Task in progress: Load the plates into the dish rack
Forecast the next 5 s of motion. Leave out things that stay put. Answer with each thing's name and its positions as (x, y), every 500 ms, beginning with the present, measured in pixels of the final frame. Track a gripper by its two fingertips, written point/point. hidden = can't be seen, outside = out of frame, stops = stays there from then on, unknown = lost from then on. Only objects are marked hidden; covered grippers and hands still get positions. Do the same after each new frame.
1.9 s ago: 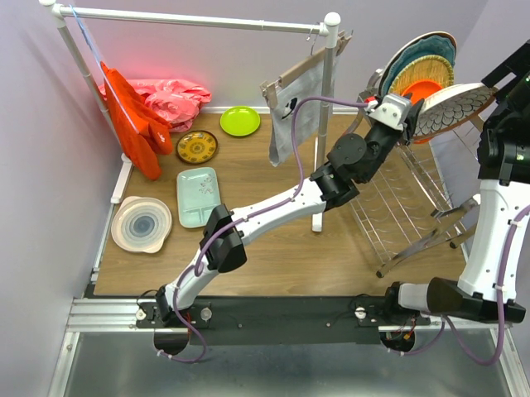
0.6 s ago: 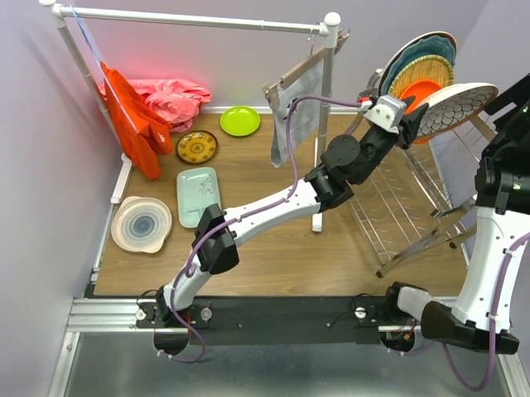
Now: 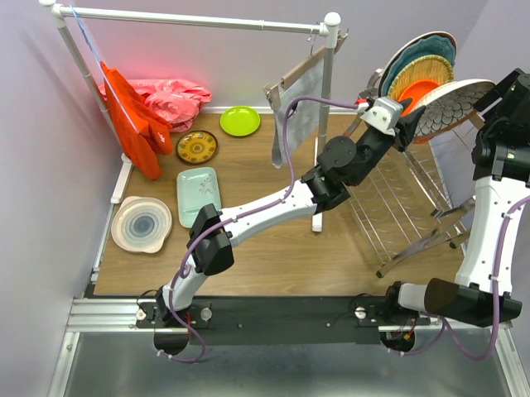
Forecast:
white floral patterned plate: (452, 109) (447, 105) (442, 102) stops
orange garment on hanger: (137, 124) (137, 124) (137, 124) (137, 124) (137, 124) (137, 124) (137, 124) (137, 124) (134, 117) (130, 111) (129, 110)
robot's left gripper: (411, 99)/(422, 105) (412, 100)/(423, 106) (411, 100)/(423, 106) (407, 94)/(422, 101) (398, 83)/(416, 93) (360, 82)/(381, 94) (269, 137)/(286, 141) (222, 164)/(236, 163) (183, 179)/(199, 174) (176, 183)/(191, 179) (176, 191)/(185, 188)
robot's right gripper: (497, 97)/(525, 121) (484, 90)/(513, 111) (484, 95)/(516, 115) (489, 92)/(524, 111) (477, 91)/(516, 105) (450, 86)/(496, 82) (393, 128)/(418, 97) (338, 165)/(343, 135) (308, 196)/(315, 168) (312, 208)/(319, 182) (310, 208)/(318, 182)

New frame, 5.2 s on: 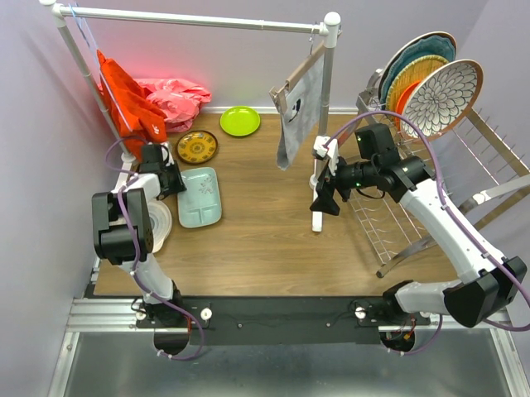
mint green rectangular plate: (199, 197) (208, 203) (221, 210) (255, 215) (276, 219) (282, 221) (290, 211) (294, 193) (296, 179) stops
orange garment on hanger: (129, 110) (132, 110) (135, 116) (136, 123) stops
robot's left gripper: (180, 190)/(185, 188) (192, 192)/(194, 191) (203, 193)/(203, 193) (245, 192)/(245, 192) (265, 195)/(265, 195) (272, 198)/(272, 198) (267, 192)/(273, 200) (251, 191)/(260, 209) (258, 183)/(266, 193) (263, 183)/(267, 186) (266, 180)/(266, 180)
robot's right gripper: (310, 208)/(317, 182) (310, 209)/(317, 183) (303, 213)/(310, 191) (290, 203)/(302, 186) (290, 193)/(305, 183) (294, 199)/(294, 199) (303, 187)/(303, 187) (316, 168)/(316, 168) (320, 159)/(320, 159) stops

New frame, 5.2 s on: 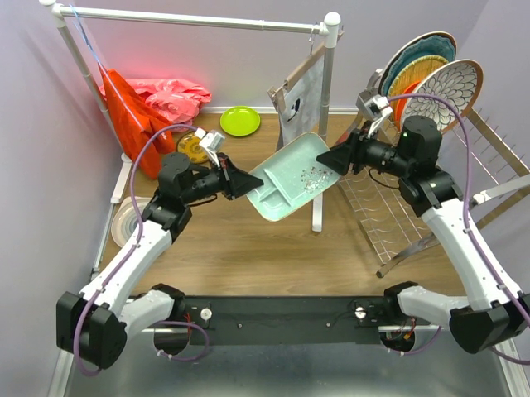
mint green rectangular plate: (293, 176) (298, 152) (302, 127) (383, 99) (443, 82) (457, 85) (462, 85) (467, 90) (464, 94) (463, 98) (464, 102)
robot's left gripper: (262, 179)/(262, 179) (251, 178)/(251, 178) (262, 132)/(262, 132) (339, 101)/(339, 101) (396, 84)/(396, 84) (411, 87)/(411, 87) (415, 93)/(415, 93) (414, 96)/(414, 96) (415, 104)/(415, 104) (415, 107)/(415, 107) (416, 111)/(416, 111)
robot's right gripper: (317, 158)/(326, 151) (331, 138)/(351, 112) (411, 44)/(460, 29) outside outside outside outside outside outside outside outside

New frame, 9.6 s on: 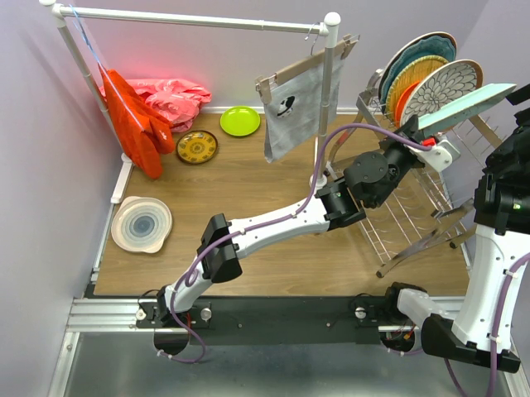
robot's right gripper: outside outside outside outside outside (528, 84)/outside outside outside (516, 103)/outside stops

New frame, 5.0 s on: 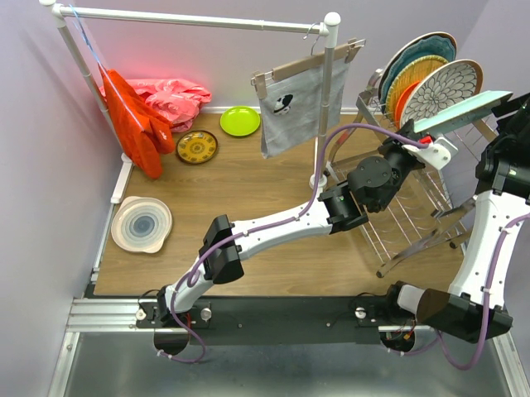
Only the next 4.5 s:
mint green rectangular plate: (461, 113) (460, 113) (460, 113) (459, 113) (459, 114) (458, 114) (456, 114) (454, 118) (453, 119) (452, 123)
robot's left gripper: (413, 122)/(416, 125) (411, 123)/(416, 127) (410, 123)/(417, 129) (410, 124)/(418, 130) (409, 124)/(420, 133) (409, 125)/(422, 136) (405, 125)/(422, 138) (405, 126)/(422, 139) (401, 130)/(421, 146) (400, 135)/(421, 151)
robot's right gripper: (517, 103)/outside (514, 105)/outside (512, 106)/(528, 133) (512, 104)/(528, 132) (513, 105)/(528, 132) (513, 105)/(528, 132) (511, 103)/(526, 130) (511, 103)/(526, 130) (509, 104)/(526, 130) (505, 109)/(524, 135)

